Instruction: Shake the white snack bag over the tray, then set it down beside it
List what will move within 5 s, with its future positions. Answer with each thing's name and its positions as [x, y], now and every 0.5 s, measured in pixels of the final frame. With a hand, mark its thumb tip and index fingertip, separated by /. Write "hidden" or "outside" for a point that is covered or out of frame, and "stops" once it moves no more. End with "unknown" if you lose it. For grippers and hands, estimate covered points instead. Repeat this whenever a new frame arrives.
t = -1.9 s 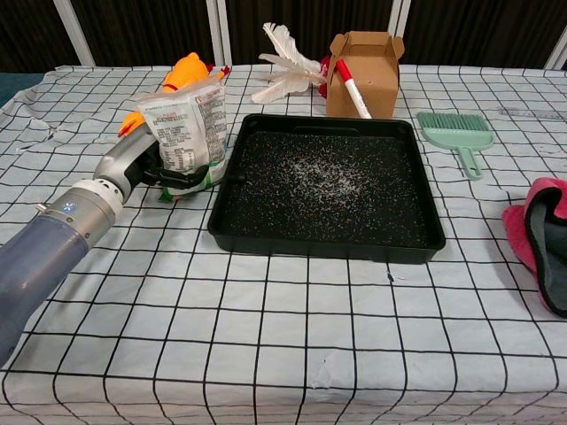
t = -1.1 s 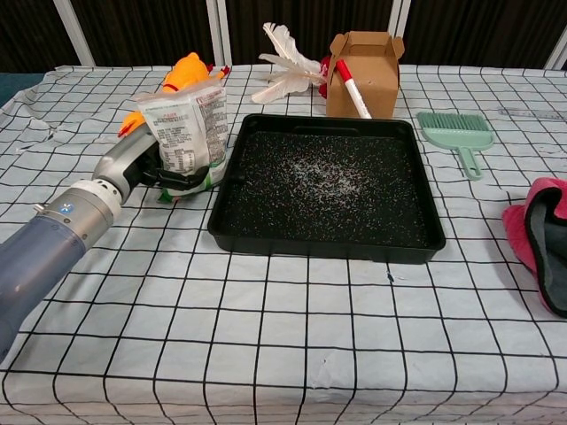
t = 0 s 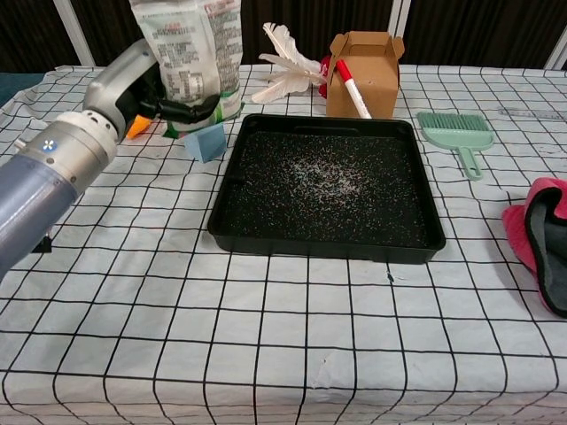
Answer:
white snack bag: [193, 62] [252, 11] [265, 43] [270, 60] [265, 61] [254, 54] [258, 56] [264, 64] [259, 66] [249, 73] [241, 78]
robot hand: [217, 97]/[204, 58] [264, 45]/[252, 11] [267, 79]/[265, 42] [265, 97]/[270, 60] [256, 99]/[266, 63] [244, 91]/[256, 56] [245, 90]/[260, 57] [249, 96]/[267, 63] [242, 96]/[263, 66] [230, 98]/[253, 71] [221, 100]/[245, 75]

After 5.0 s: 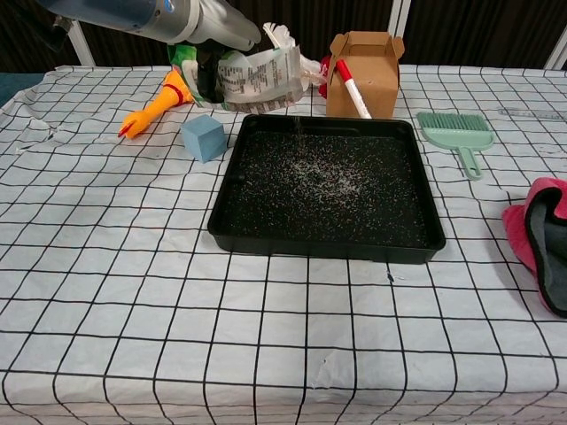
white snack bag: [241, 78] [269, 42] [276, 8] [238, 0] [112, 44] [132, 92] [163, 124] [178, 130] [194, 129] [199, 136] [195, 139]
robot hand: [221, 100]/[245, 75] [260, 73]/[271, 41] [283, 42]/[278, 7] [256, 17]/[241, 0] [136, 74]/[115, 34] [155, 124]/[140, 84] [182, 152]/[169, 114] [196, 155]/[183, 119] [211, 154]/[199, 118] [215, 162]/[204, 126] [210, 168]/[204, 125]

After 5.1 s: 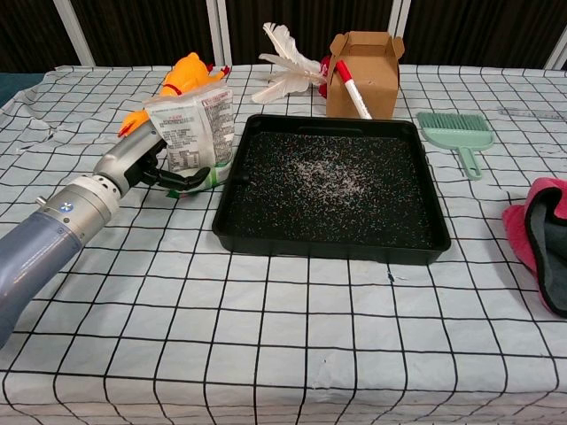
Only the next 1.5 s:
robot hand: [208, 169]/[204, 124] [185, 160]/[183, 103] [159, 152]/[160, 90] outside

